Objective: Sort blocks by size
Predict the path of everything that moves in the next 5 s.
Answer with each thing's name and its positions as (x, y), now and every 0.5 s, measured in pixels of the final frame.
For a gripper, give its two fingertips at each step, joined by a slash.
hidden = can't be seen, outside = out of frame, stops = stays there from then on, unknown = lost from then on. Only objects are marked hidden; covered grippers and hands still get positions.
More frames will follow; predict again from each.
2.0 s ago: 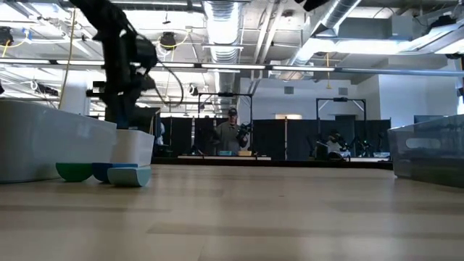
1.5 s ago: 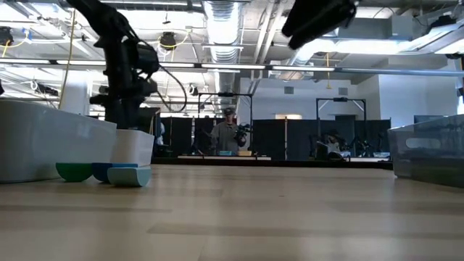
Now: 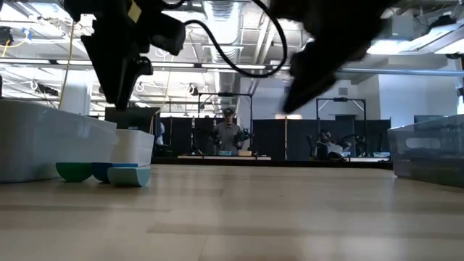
green half-round block: (75, 172) (75, 172) (75, 172) (75, 172) (63, 173) (64, 171) (128, 112) (149, 90) (133, 98) hidden hidden
robot's left gripper: (115, 106)/(108, 101) (107, 125)/(100, 118) (83, 154)/(66, 157) (89, 159)/(73, 166) (72, 172)/(57, 177) (68, 173)/(57, 175) (135, 113)/(129, 114) (147, 90)/(149, 90) (129, 103)/(135, 103) (117, 121)/(122, 122) (142, 102)/(147, 98)
robot's right gripper: (294, 88)/(282, 110) (459, 90)/(409, 109) outside outside outside outside outside outside outside/(447, 99) outside/(438, 102) (455, 86)/(429, 102)

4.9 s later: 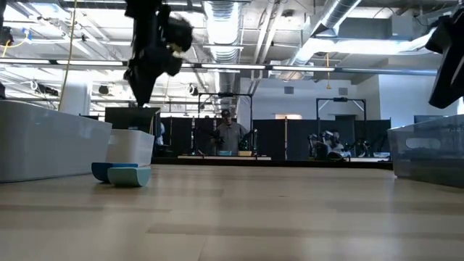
light teal half-round block: (129, 176) (129, 176) (129, 176) (129, 176) (129, 176) (129, 176) (129, 176) (129, 176) (101, 179) (91, 181) (91, 182)
robot's left gripper: (137, 105)/(142, 102) (160, 90)/(166, 82) (137, 133)/(145, 131) (133, 148)/(145, 146) (115, 146)/(122, 147) (112, 145)/(119, 147) (105, 145)/(131, 147) (130, 146)/(159, 147) (113, 166)/(141, 172) (95, 184)/(119, 191) (95, 186)/(103, 188)
robot's right gripper: (459, 85)/(432, 102) (447, 87)/(421, 103) (452, 84)/(422, 100) (453, 86)/(419, 99) (449, 86)/(415, 98) (437, 87)/(406, 98) outside/(431, 109) (459, 100)/(426, 109) (463, 108)/(428, 111) (458, 110)/(425, 112) (451, 109)/(421, 112)

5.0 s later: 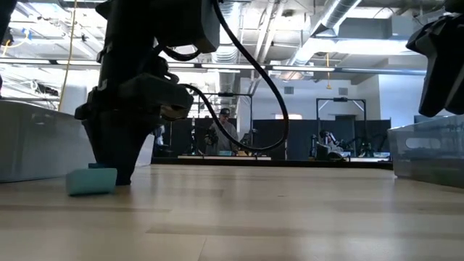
dark blue half-round block: (109, 174) (125, 102) (123, 94) (121, 111) hidden hidden hidden hidden hidden hidden hidden
robot's left gripper: (95, 186)/(103, 188) (122, 115)/(127, 114) (125, 88)/(130, 89) (114, 109)/(121, 111) (117, 111)/(128, 114) (143, 75)/(150, 66) (121, 62)/(76, 48) (118, 124)/(53, 121) (120, 161)/(54, 161) (115, 175)/(72, 176) (108, 192)/(67, 195)
robot's right gripper: (451, 109)/(421, 112) (449, 107)/(422, 112) outside/(448, 110) outside outside outside/(451, 95) outside/(428, 97) outside outside outside outside

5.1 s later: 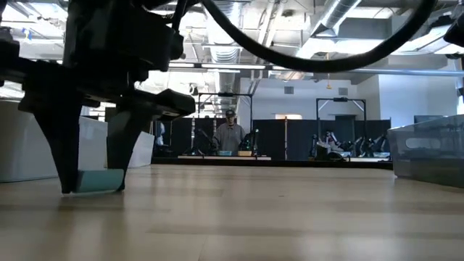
light teal half-round block: (99, 181) (133, 142) (166, 94) (138, 96) (114, 120) hidden hidden hidden hidden hidden hidden
robot's left gripper: (105, 188)/(73, 189) (133, 151)/(112, 152) (166, 99)/(162, 99) (138, 95)/(139, 95) (105, 129)/(107, 129) (121, 123)/(128, 122) (137, 77)/(143, 70) (139, 31)/(141, 17) (141, 28)/(140, 13) (117, 15)/outside (96, 45)/(89, 23)
robot's right gripper: outside outside outside outside/(463, 94) outside/(459, 93) outside/(452, 92) (390, 19)/(380, 42) outside outside outside/(401, 14) outside/(396, 12)

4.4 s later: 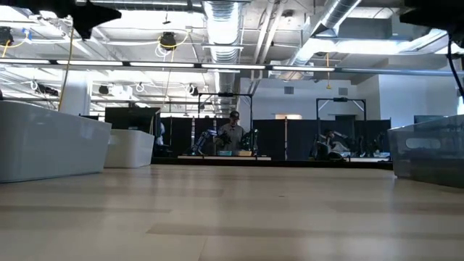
robot's left gripper: (124, 16)/outside (98, 38)/(90, 16) (92, 40)/(81, 16) (93, 38)/(81, 15) (100, 23)/outside (123, 53)/(107, 33) (114, 58)/(90, 40) (112, 63)/(89, 44) stops
robot's right gripper: outside/(401, 10) outside/(396, 14) outside/(390, 15) outside outside (407, 6)/(392, 24) (405, 15)/(391, 32) stops

